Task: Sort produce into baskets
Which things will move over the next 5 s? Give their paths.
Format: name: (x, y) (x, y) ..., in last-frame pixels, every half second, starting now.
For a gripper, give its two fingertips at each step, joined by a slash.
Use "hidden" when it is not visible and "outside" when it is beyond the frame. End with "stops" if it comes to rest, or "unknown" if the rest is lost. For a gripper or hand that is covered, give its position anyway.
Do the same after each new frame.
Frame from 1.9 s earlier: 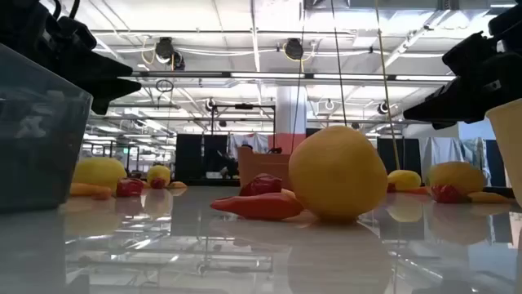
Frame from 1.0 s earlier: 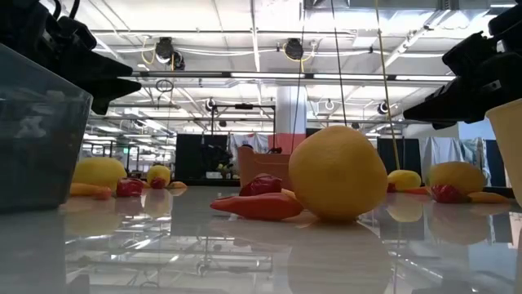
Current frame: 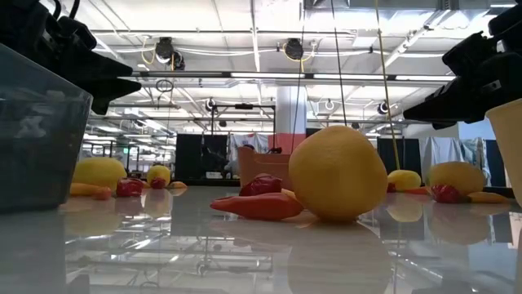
large yellow lemon: (99, 175) (99, 175) (99, 175) (99, 175) (99, 175) (99, 175) (99, 175) (99, 175) (99, 175) (99, 175) (130, 157)
robot's left gripper: (141, 89)/(131, 74) (141, 89)/(131, 74) (141, 89)/(131, 74) (142, 87)/(135, 67) (139, 90)/(135, 74) (139, 88)/(136, 76) (131, 115)/(127, 103) (114, 150)/(113, 142) (99, 169)/(108, 169) (100, 177)/(108, 179) (109, 168)/(112, 167)
robot's right gripper: (403, 116)/(403, 116) (403, 116)/(403, 116) (403, 116)/(403, 116) (402, 111)/(402, 111) (392, 77)/(391, 78) (382, 67)/(378, 74) (367, 78)/(360, 81) (366, 78)/(359, 80) (365, 81)/(359, 83) (364, 94)/(360, 94) (364, 93)/(360, 93)

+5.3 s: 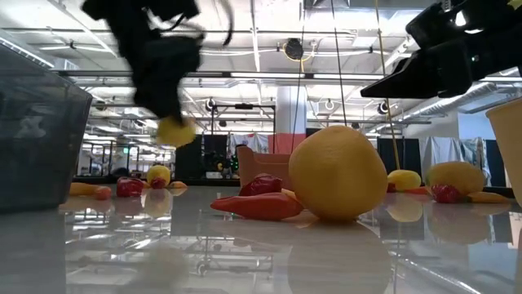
large yellow lemon: (176, 131) (254, 117) (271, 135) hidden hidden hidden hidden hidden hidden hidden hidden
yellow lemon: (158, 176) (158, 176) (158, 176) (158, 176) (158, 176) (158, 176) (158, 176) (158, 176) (160, 176) (164, 172) (168, 160)
robot's left gripper: (188, 130)/(195, 123) (257, 120)/(265, 114) (269, 135)/(278, 132) (264, 127)/(275, 122) (202, 122)/(217, 118) (163, 134)/(184, 134) (151, 156)/(176, 156) (144, 167)/(170, 170) (148, 176)/(174, 179) (151, 176)/(172, 179) (154, 169)/(173, 171)

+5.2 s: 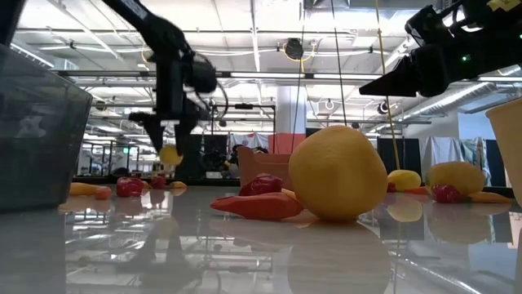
yellow lemon: (170, 155) (225, 139) (257, 131) (260, 147) hidden hidden hidden hidden hidden hidden hidden
robot's left gripper: (162, 154)/(180, 154) (242, 123)/(256, 114) (250, 138)/(263, 131) (251, 137)/(265, 130) (261, 132)/(273, 118) (290, 91)/(296, 66) (333, 38)/outside (392, 135)/(421, 123) (431, 139)/(463, 131) (428, 134)/(472, 127) (434, 163)/(481, 162)
robot's right gripper: (359, 91)/(360, 91) (359, 91)/(360, 91) (359, 91)/(360, 91) (359, 91)/(360, 91) (358, 86)/(359, 87) (363, 80)/(360, 87) (394, 100)/(384, 111) (420, 107)/(412, 115) (437, 104)/(432, 113) (434, 101)/(430, 110) (428, 97)/(424, 106)

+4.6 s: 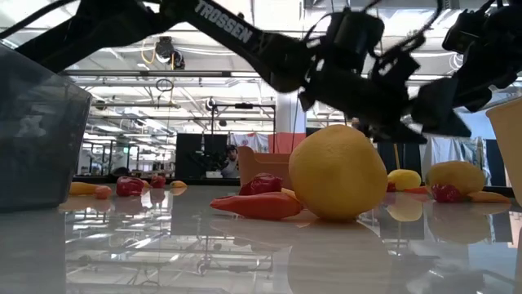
orange citrus fruit: (455, 179) (455, 179) (455, 179) (455, 179) (450, 172) (414, 141) (348, 124) hidden hidden hidden hidden
robot's left gripper: (429, 143)/(474, 137) (434, 168)/(480, 167) (437, 175)/(480, 176) (440, 176)/(473, 176) (437, 175)/(467, 176) (397, 131)/(418, 129) (331, 103)/(344, 105) (303, 129)/(317, 131) (303, 128)/(320, 131) (317, 125)/(333, 111) (314, 110)/(368, 67)

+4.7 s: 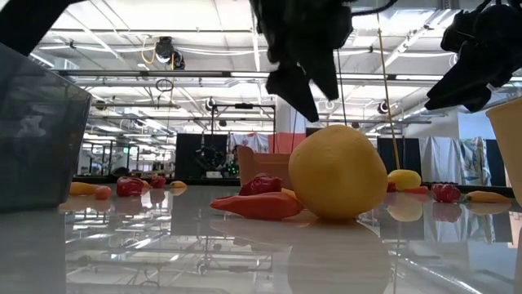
round orange citrus fruit: (338, 173) (338, 173) (338, 173) (338, 173) (338, 173) (339, 173) (340, 173) (350, 158) (327, 119) (318, 132) (309, 144)
robot's left gripper: (315, 120)/(334, 97) (317, 108)/(385, 59) (309, 137)/(399, 91) (299, 166)/(391, 131) (292, 173)/(382, 142) (295, 172)/(377, 143) (310, 167)/(370, 145) (325, 147)/(370, 129) (307, 120)/(330, 114) (305, 127)/(322, 121) (302, 140)/(316, 140)
robot's right gripper: (428, 99)/(425, 109) (429, 107)/(426, 117) (432, 105)/(426, 115) (434, 106)/(428, 117) (434, 107)/(428, 117) (434, 107)/(428, 117) (434, 107)/(428, 117) (434, 107)/(428, 117) (433, 109)/(427, 117) (431, 109)/(424, 117) (428, 109)/(423, 117)

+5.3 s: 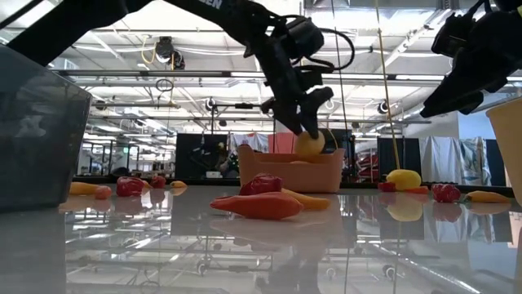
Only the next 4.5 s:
orange citrus fruit: (299, 174) (290, 173) stops
round orange citrus fruit: (310, 143) (312, 154) (308, 175) stops
pale yellow basket: (511, 149) (511, 149) (511, 149) (511, 149) (511, 149) (511, 149) (511, 149) (511, 149) (515, 136) (520, 121)
robot's left gripper: (304, 138)/(316, 140) (309, 145)/(320, 149) (308, 138)/(323, 143) (292, 105)/(303, 105) (284, 48)/(295, 37) (286, 48)/(295, 35) (277, 47)/(285, 35) (277, 47)/(285, 35) (277, 49)/(285, 37) (277, 51)/(284, 39)
robot's right gripper: (425, 107)/(421, 116) (422, 103)/(417, 111) (420, 102)/(416, 110) (387, 76)/(388, 87) (369, 77)/(374, 80) (388, 125)/(389, 123) (405, 155)/(400, 152) (404, 168)/(395, 164) (408, 179)/(398, 174) (410, 179)/(405, 174)

